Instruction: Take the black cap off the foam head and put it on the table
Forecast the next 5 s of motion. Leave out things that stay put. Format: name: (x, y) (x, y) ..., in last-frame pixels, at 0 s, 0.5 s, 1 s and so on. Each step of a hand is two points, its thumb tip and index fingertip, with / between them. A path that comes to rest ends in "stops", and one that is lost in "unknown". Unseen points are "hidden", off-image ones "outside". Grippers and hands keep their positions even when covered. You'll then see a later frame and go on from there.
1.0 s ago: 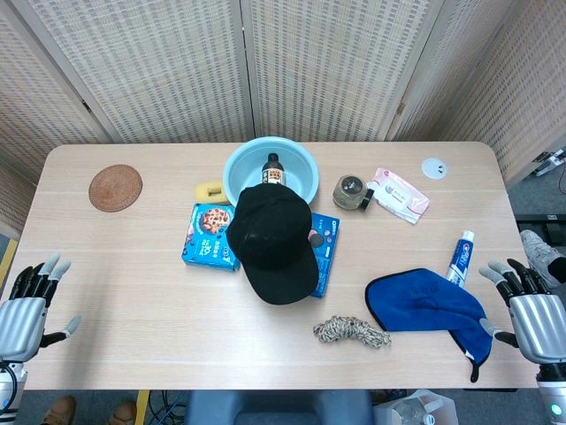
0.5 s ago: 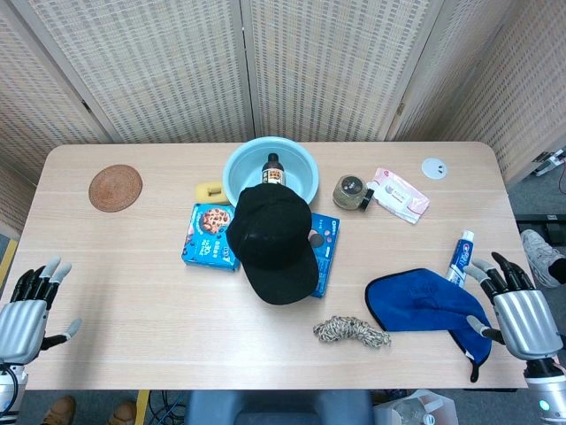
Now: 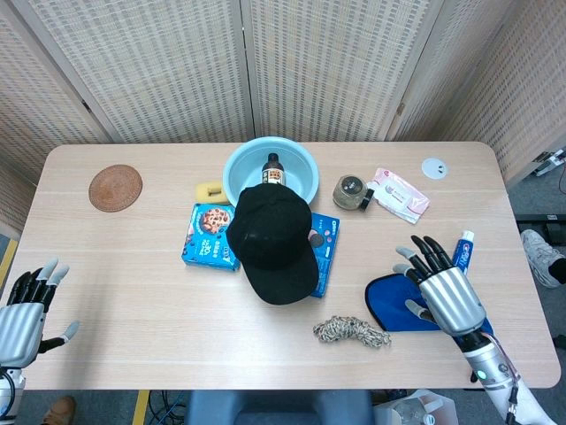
black baseball cap: (272, 242) (272, 242) (272, 242) (271, 241) (269, 240) (268, 239) (266, 236) (264, 232) (263, 225) (262, 216) (262, 201)
left robot hand: (77, 321)/(68, 267) (67, 327)/(54, 271) stops
right robot hand: (407, 301)/(394, 267) (357, 296)/(341, 266) (333, 296)/(315, 269) (318, 292)/(299, 267) (305, 286)/(283, 265) (297, 282)/(281, 271) (296, 276)/(290, 272) (297, 267)/(293, 260) (299, 251)/(294, 243) (302, 235)/(295, 225) (303, 210)/(298, 198)

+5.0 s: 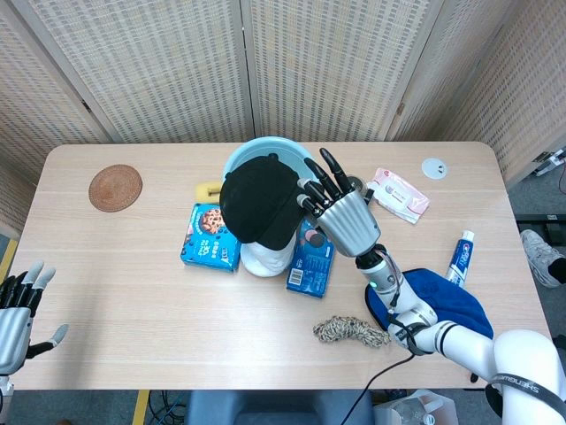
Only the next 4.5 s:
black baseball cap: (262, 201) (267, 174) (301, 158) (337, 158) (336, 172) (338, 197) (346, 214) (358, 228) stops
left robot hand: (67, 325)/(55, 268) (66, 325)/(54, 268) (69, 324)/(58, 268) (73, 325)/(63, 269) (72, 327)/(62, 271) (73, 327)/(64, 270) (76, 327)/(67, 270) (78, 326)/(70, 270) (77, 321)/(69, 266) (84, 317)/(75, 262)
right robot hand: (303, 210)/(298, 198) (310, 190)/(305, 176) (336, 180)/(332, 164) (364, 179)/(361, 163) (363, 192)/(359, 177) (366, 220)/(358, 202) (378, 246)/(365, 216) (401, 279)/(378, 228) (436, 278)/(430, 220) (478, 305)/(479, 245)

